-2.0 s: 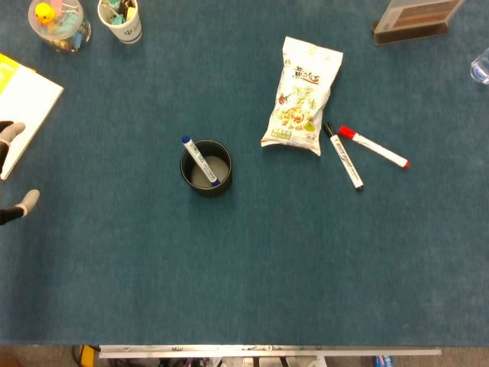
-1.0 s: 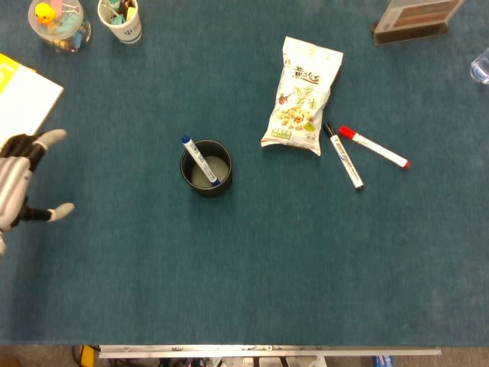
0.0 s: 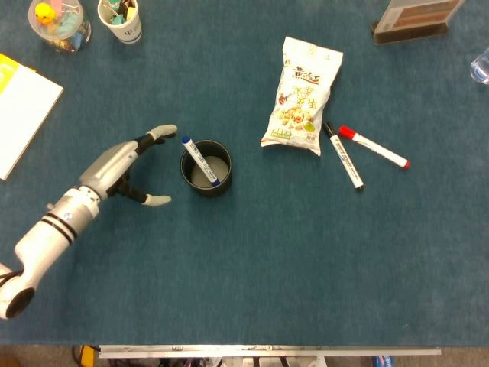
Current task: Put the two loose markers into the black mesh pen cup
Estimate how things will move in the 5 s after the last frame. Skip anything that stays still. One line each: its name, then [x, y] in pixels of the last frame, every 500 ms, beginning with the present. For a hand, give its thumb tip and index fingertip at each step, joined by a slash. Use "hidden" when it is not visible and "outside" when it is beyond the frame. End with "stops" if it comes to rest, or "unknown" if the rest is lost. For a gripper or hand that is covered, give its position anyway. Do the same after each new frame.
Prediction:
black mesh pen cup: [206, 168] [206, 168] [208, 168] [215, 166] [206, 168] [200, 176] [196, 178] [193, 179] [189, 179] [185, 178] [183, 177]
blue-capped marker: [201, 161] [201, 161] [203, 160] [212, 157] [203, 159] [199, 169] [194, 171] [192, 173] [187, 172] [183, 171] [181, 171]
left robot hand: [170, 199]/[176, 128] [195, 195]/[202, 125] [211, 195]/[217, 133] [223, 192]/[224, 138] [213, 196]/[220, 142] [206, 206]/[218, 151] [202, 209]/[213, 153] [199, 211]/[211, 154] [195, 210]/[206, 154] [191, 209]/[202, 153] [190, 209]/[200, 152]
right robot hand: outside outside outside outside [475, 200]/[462, 158] [414, 186]/[395, 164] [387, 186]/[364, 166] [362, 179]/[344, 167] [347, 173]/[330, 167] [340, 171]/[323, 169] [338, 169]/[321, 171]

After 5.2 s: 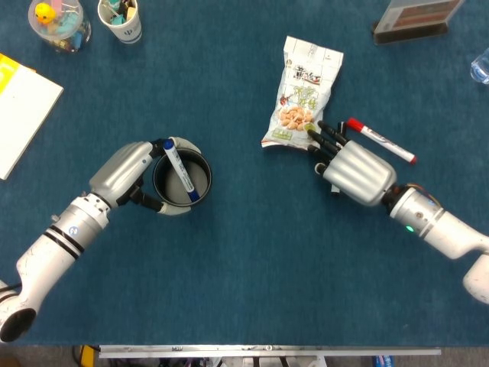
black mesh pen cup: [183, 177] [181, 173] [191, 172] [206, 172] [210, 170] [201, 169] [186, 171] [179, 172] [176, 172] [174, 170] [170, 169]
blue-capped marker: [181, 171] [179, 166] [189, 165] [204, 165] [204, 164] [191, 164] [179, 164] [175, 164] [173, 164] [171, 162] [168, 161]
black-capped marker: [338, 158] [324, 154] [280, 154] [236, 166] [217, 178] [200, 182] [186, 186] [182, 188] [179, 188] [177, 186] [174, 185]
left robot hand: [189, 209]/[200, 152] [189, 204]/[198, 147] [198, 203]/[208, 146] [212, 203]/[222, 146] [216, 202]/[225, 144] [207, 201]/[217, 143] [191, 202]/[202, 146] [186, 203]/[196, 147] [182, 203]/[192, 146] [180, 201]/[190, 145] [177, 200]/[186, 143]
right robot hand: [338, 168]/[322, 171] [326, 162]/[315, 159] [285, 162]/[282, 150] [244, 177]/[241, 160] [235, 192]/[222, 146] [273, 191]/[249, 116] [364, 168]/[346, 133] [418, 162]/[393, 137] [417, 163]/[390, 132] [412, 169]/[387, 130] [399, 170]/[378, 129]

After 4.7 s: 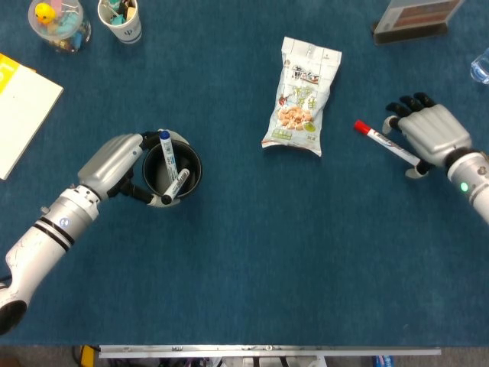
black mesh pen cup: [173, 170] [168, 168] [165, 168] [162, 167] [157, 166] [155, 166] [154, 165] [156, 166] [162, 169] [180, 172] [206, 175]
blue-capped marker: [170, 161] [166, 160] [163, 159] [159, 159] [154, 157] [153, 157] [152, 156] [154, 157] [160, 160] [178, 161] [203, 163]
black-capped marker: [176, 186] [172, 184] [170, 184] [167, 183] [162, 182] [161, 182] [159, 181] [161, 182] [167, 185] [184, 187] [209, 189]
red-capped marker: [388, 144] [388, 144] [381, 156] [373, 174] [370, 183] [370, 182] [369, 176] [365, 171] [346, 164] [302, 150] [248, 155]
left robot hand: [179, 200]/[189, 144] [175, 199]/[184, 142] [173, 199]/[182, 142] [170, 198]/[178, 141] [166, 197]/[174, 140] [165, 197]/[173, 140] [163, 196]/[171, 139] [165, 197]/[173, 140] [170, 201]/[178, 143] [188, 203]/[196, 145] [212, 205]/[221, 148]
right robot hand: [407, 174]/[386, 131] [391, 167]/[371, 126] [380, 179]/[358, 140] [370, 185]/[351, 152] [359, 189]/[344, 163] [355, 189]/[344, 167] [350, 183]/[343, 170] [348, 182]/[342, 171] [335, 173]/[330, 161] [295, 159]/[292, 144] [244, 164]/[239, 147]

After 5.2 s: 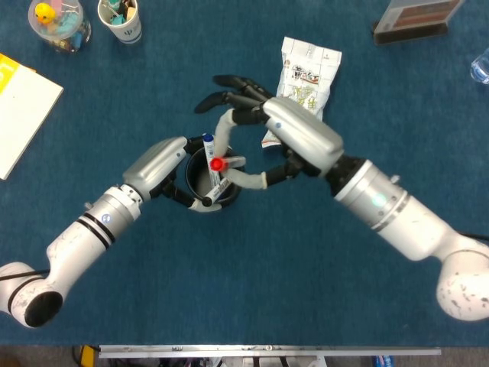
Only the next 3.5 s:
black mesh pen cup: [215, 177] [223, 175] [212, 171] [193, 169] [200, 184] stops
blue-capped marker: [212, 164] [219, 162] [204, 161] [183, 159] [198, 172] [197, 167] stops
black-capped marker: [219, 190] [226, 189] [217, 188] [198, 184] [208, 197] [201, 194] stops
red-capped marker: [228, 163] [214, 180] [208, 182] [190, 179] [200, 192] [196, 188] stops
left robot hand: [221, 206]/[230, 150] [228, 206]/[237, 148] [218, 203]/[227, 145] [198, 199]/[206, 142] [205, 212]/[217, 150] [178, 204]/[189, 126] [116, 185]/[116, 103] [68, 171]/[56, 90]
right robot hand: [225, 172]/[219, 154] [203, 183]/[188, 156] [223, 167]/[198, 129] [325, 137]/[307, 95] [373, 135]/[358, 94] [401, 130]/[388, 90] [420, 130]/[410, 89] outside

